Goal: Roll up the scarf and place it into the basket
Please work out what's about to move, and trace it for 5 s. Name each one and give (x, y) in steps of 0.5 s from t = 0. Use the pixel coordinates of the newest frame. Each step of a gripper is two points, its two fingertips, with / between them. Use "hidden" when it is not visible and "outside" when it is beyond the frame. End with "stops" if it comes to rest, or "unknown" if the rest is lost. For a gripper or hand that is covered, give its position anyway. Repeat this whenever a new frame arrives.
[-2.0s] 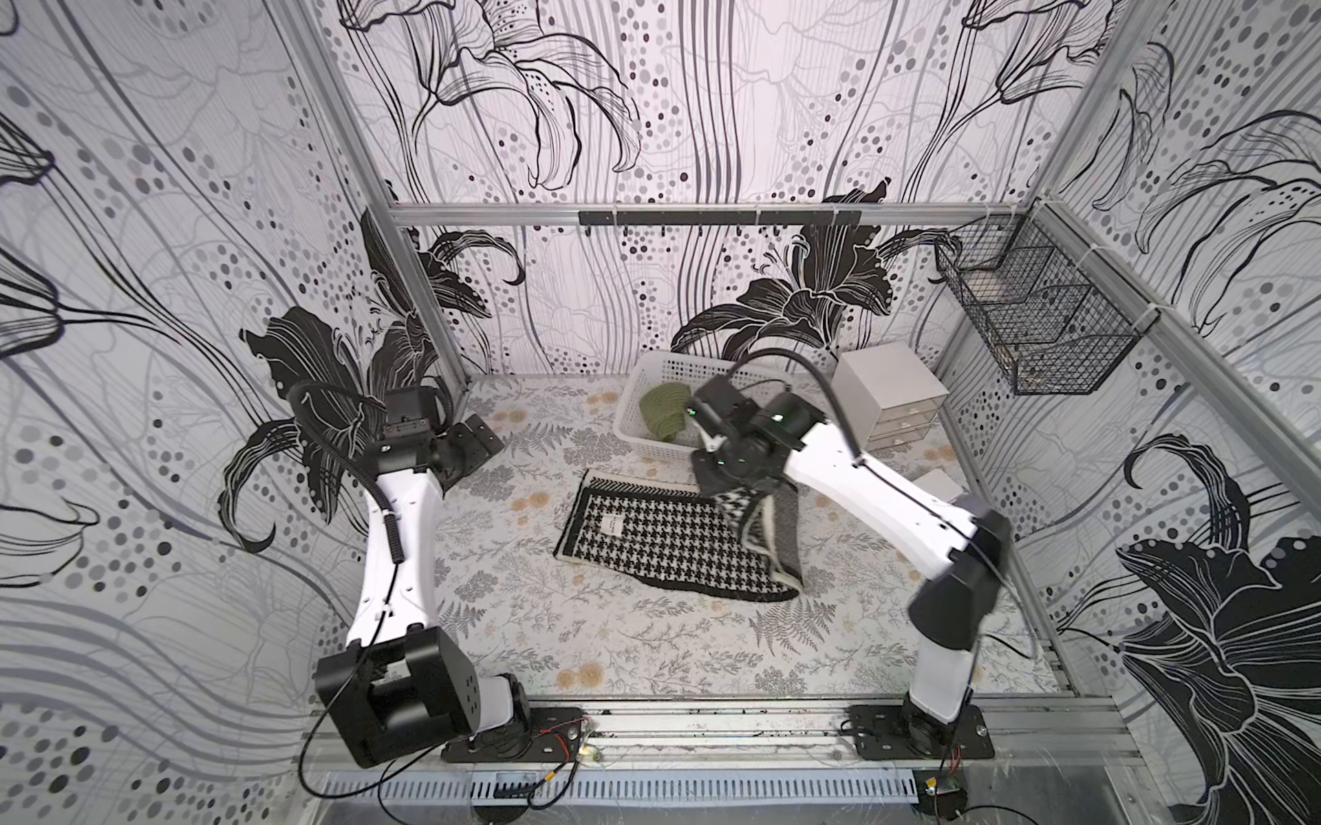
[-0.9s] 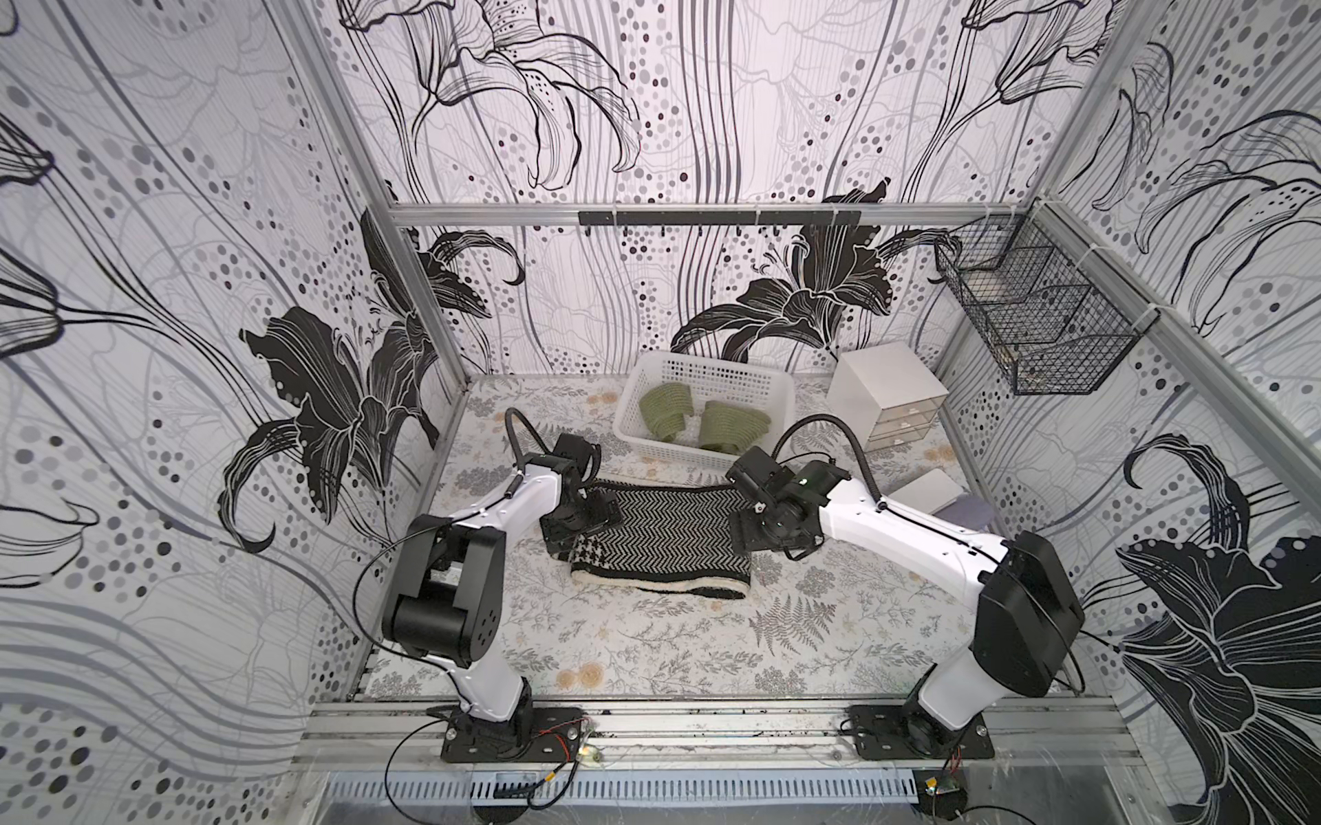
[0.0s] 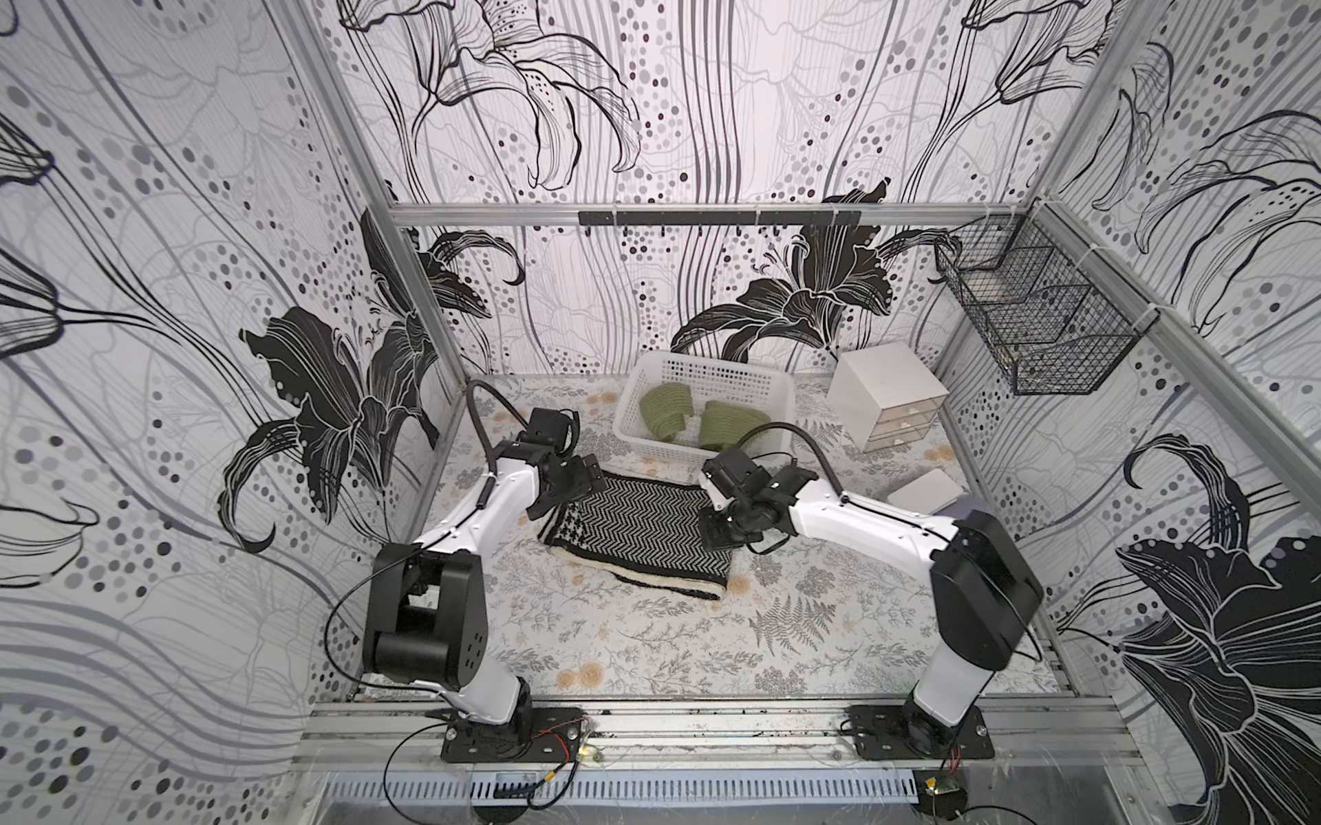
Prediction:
black and white patterned scarf: (642, 532) (675, 563) (694, 567) (694, 567) (703, 568) (713, 569) (698, 569) (693, 565) (690, 563) (701, 569) (721, 578)
robot's left gripper: (553, 503)/(599, 483) (666, 525)/(682, 521) (744, 556)/(748, 556) (738, 562)/(739, 562) (740, 571)/(740, 571) (749, 568)/(750, 568) (727, 544)/(727, 544) (740, 538)/(740, 538) (738, 545)/(738, 544) stops
robot's right gripper: (706, 539)/(706, 539) (732, 601)/(732, 601) (780, 577)/(795, 579) (773, 578)/(774, 578) (808, 580)/(809, 580) (790, 567)/(791, 567) (754, 569)/(754, 569) (739, 566)/(739, 566) (743, 558)/(759, 562) (756, 571)/(775, 576) (751, 577)/(752, 577)

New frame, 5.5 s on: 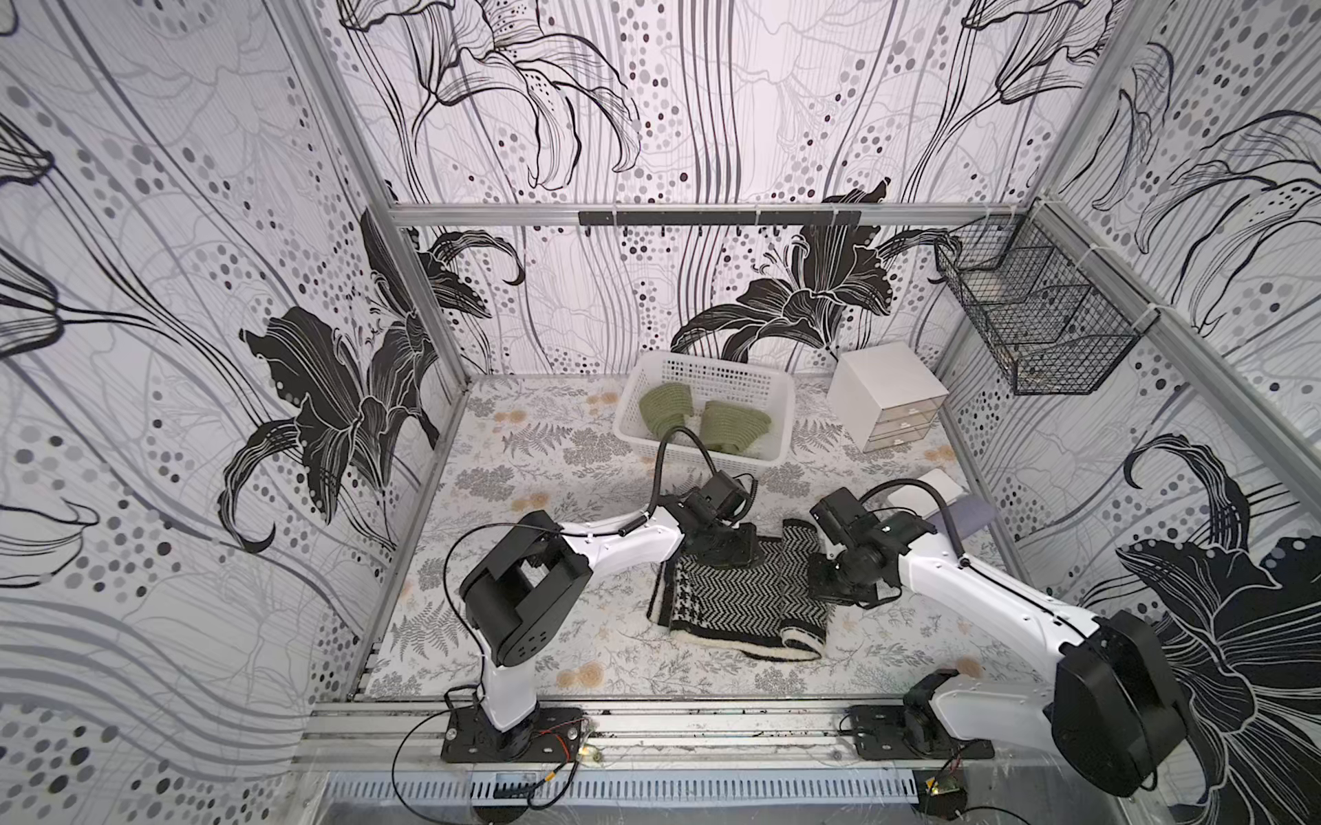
black and white patterned scarf: (741, 588) (753, 588) (745, 586) (767, 586) (776, 586) (768, 586) (767, 586) (763, 587) (752, 594) (744, 590) (740, 581)
robot's left gripper: (749, 561)/(763, 560) (772, 574)/(786, 575) (775, 579)/(788, 580) (788, 576)/(798, 576) (789, 576)/(799, 576) (777, 565)/(824, 566) (797, 559)/(821, 559) (806, 566)/(806, 565) (783, 578)/(784, 578) stops
robot's right gripper: (818, 595)/(818, 596) (822, 586)/(823, 586) (788, 577)/(796, 578) (877, 571)/(903, 581) (852, 587)/(874, 596) (845, 587)/(866, 597) (844, 586)/(865, 596) (844, 586)/(864, 595) (825, 588)/(842, 599) (796, 594)/(808, 604) (780, 573)/(797, 588)

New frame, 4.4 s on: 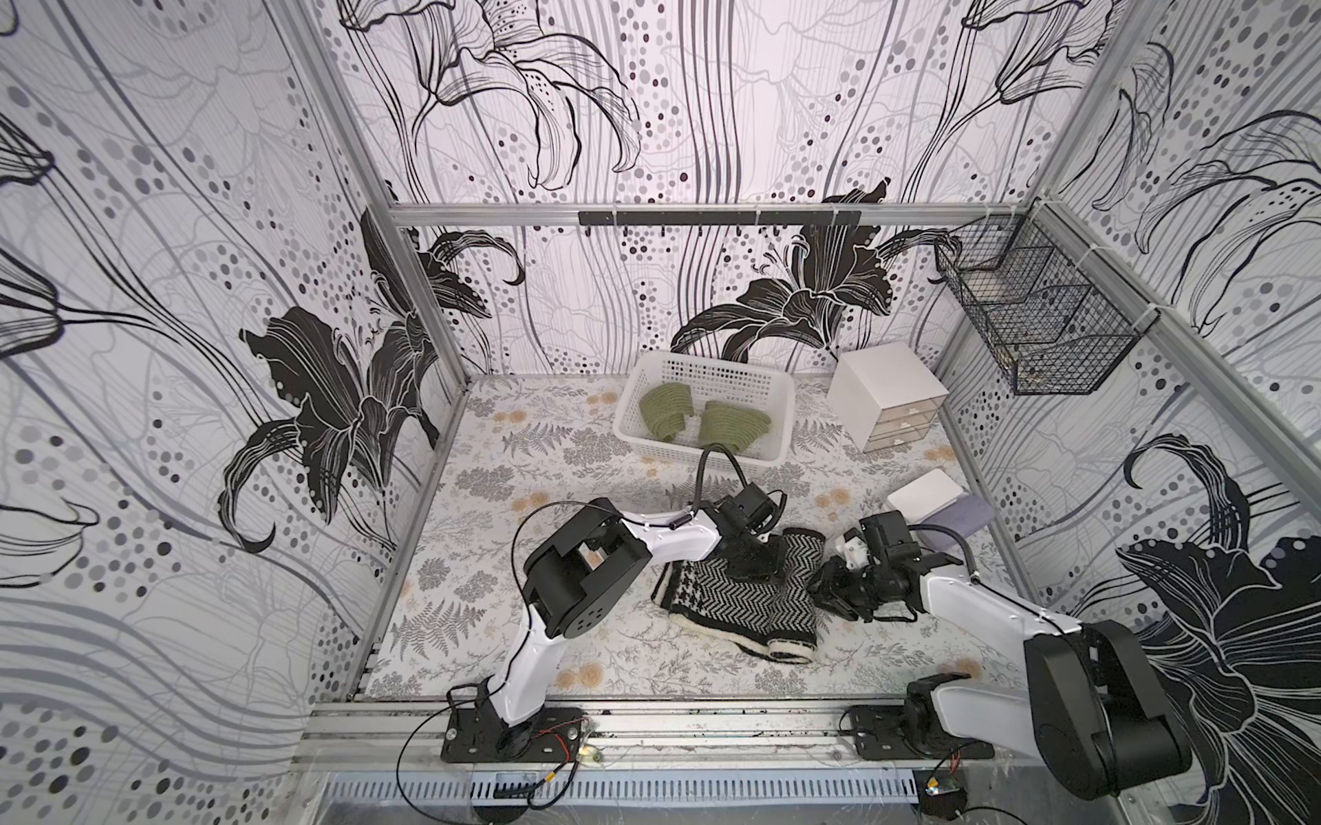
black and white patterned scarf: (745, 592) (741, 583) (731, 569) (735, 567) (745, 589) (749, 597) (741, 593) (737, 590) (724, 575) (718, 572) (758, 597)
robot's left gripper: (779, 576)/(780, 576) (778, 571)/(779, 571) (773, 559)/(773, 559) (759, 555)/(783, 549) (719, 568)/(763, 568) (765, 595)/(783, 597) (755, 600)/(755, 600) (752, 599)/(753, 599) (747, 591)/(747, 591) (713, 579)/(733, 576) (699, 574)/(743, 571)
robot's right gripper: (800, 592)/(812, 602) (782, 578)/(798, 592) (764, 572)/(772, 580) (775, 580)/(777, 581) (801, 607)/(802, 608) (797, 598)/(799, 598) (808, 595)/(837, 601) (785, 601)/(812, 609) (746, 582)/(768, 595) (733, 573)/(735, 573) (774, 594)/(777, 594)

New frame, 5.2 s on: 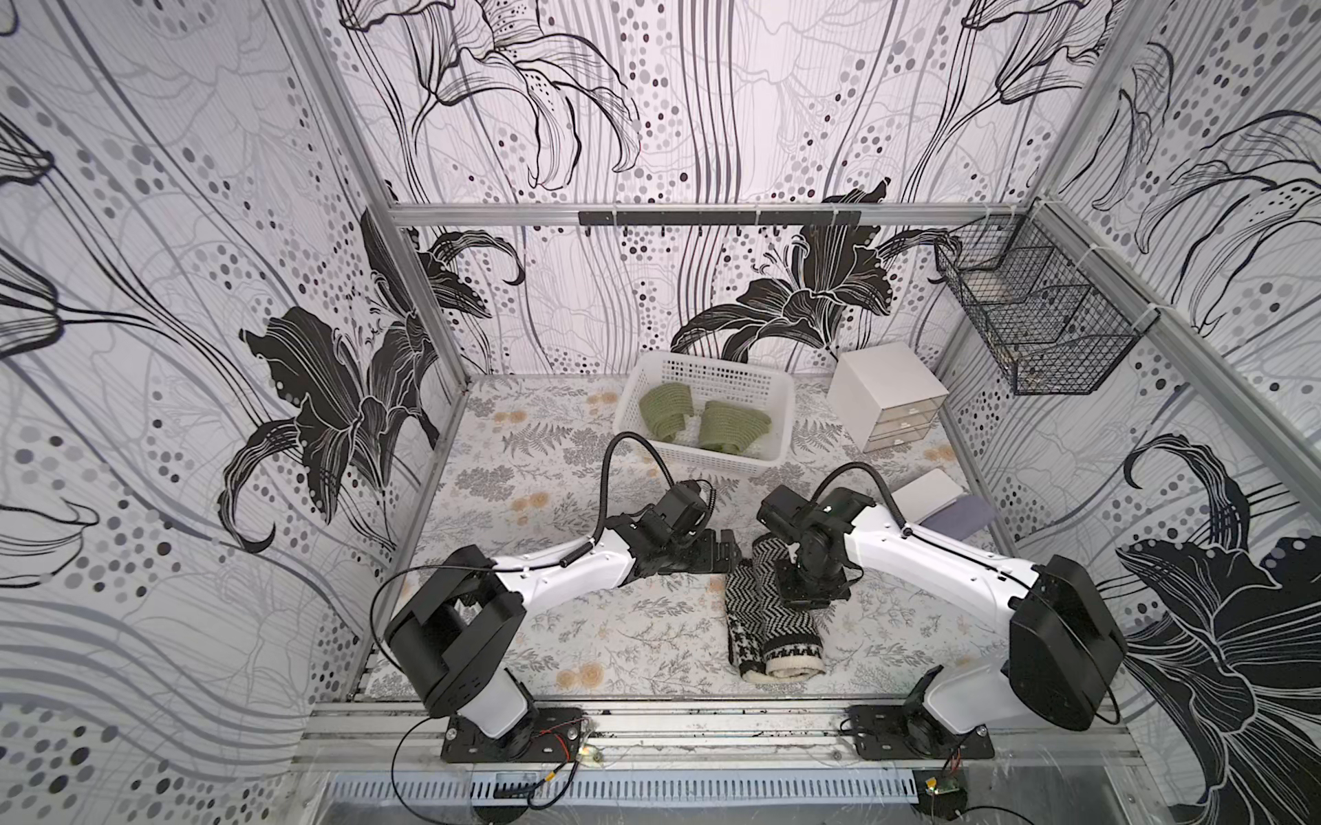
black and white patterned scarf: (774, 606) (782, 613) (772, 616) (758, 626) (743, 627) (716, 533) (681, 386) (689, 410) stops
robot's left gripper: (693, 559)/(740, 558) (748, 578)/(791, 580) (763, 592)/(765, 592) (731, 619)/(733, 619) (731, 622)/(732, 622) (648, 518)/(690, 506) (627, 511)/(671, 500) (626, 516)/(669, 504) (630, 508)/(673, 497) (567, 441)/(616, 426) (497, 490)/(547, 477)
robot's right gripper: (797, 608)/(799, 608) (803, 605)/(805, 605) (789, 605)/(810, 608) (748, 618)/(784, 622) (742, 635)/(744, 636) (698, 511)/(703, 510) (681, 384)/(685, 386) (695, 419)/(700, 421) (694, 420)/(719, 427) (717, 391)/(756, 397) (824, 466)/(878, 467)

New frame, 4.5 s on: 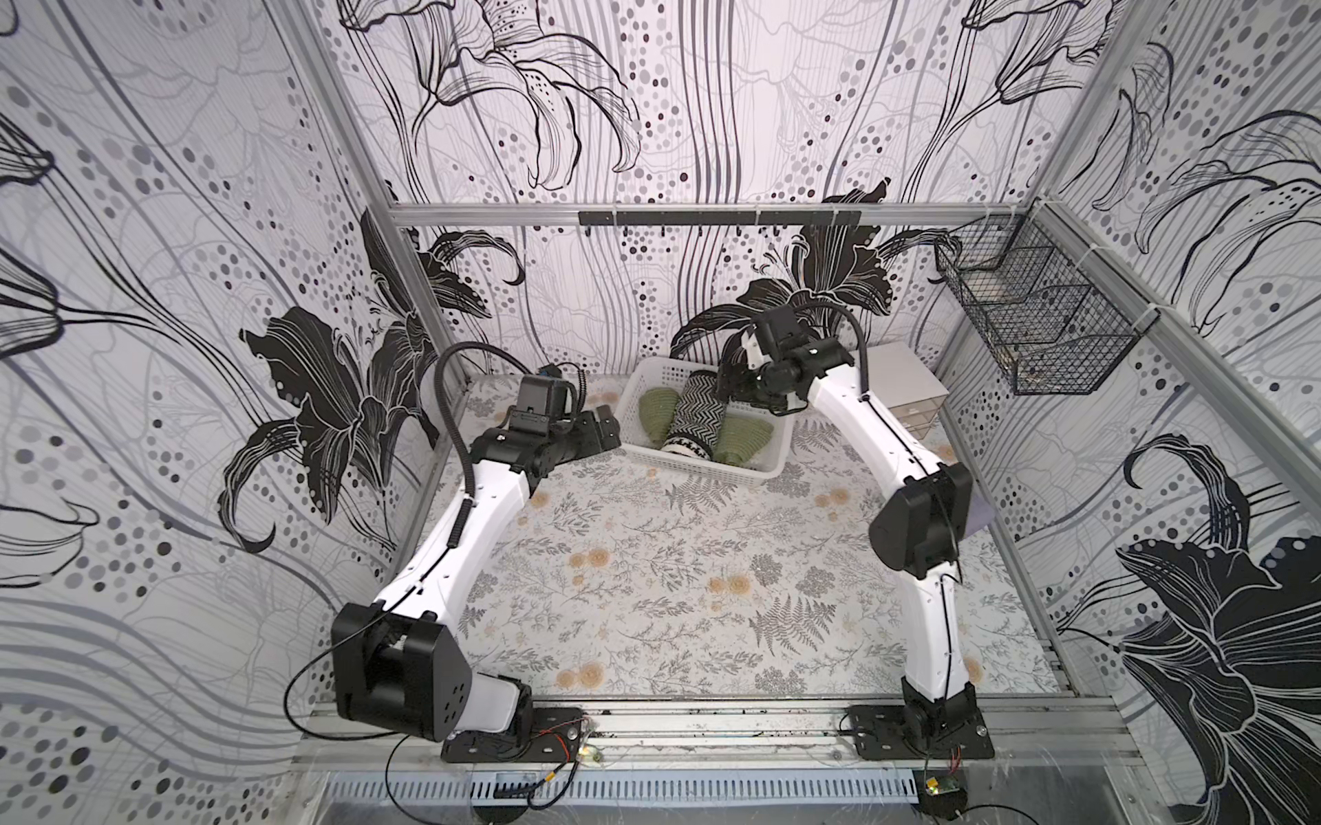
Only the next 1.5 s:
robot's left gripper: (567, 441)/(616, 426) (497, 490)/(547, 477) stops
robot's right gripper: (717, 391)/(756, 397) (824, 466)/(878, 467) (841, 491)/(891, 489) (845, 499)/(896, 499)

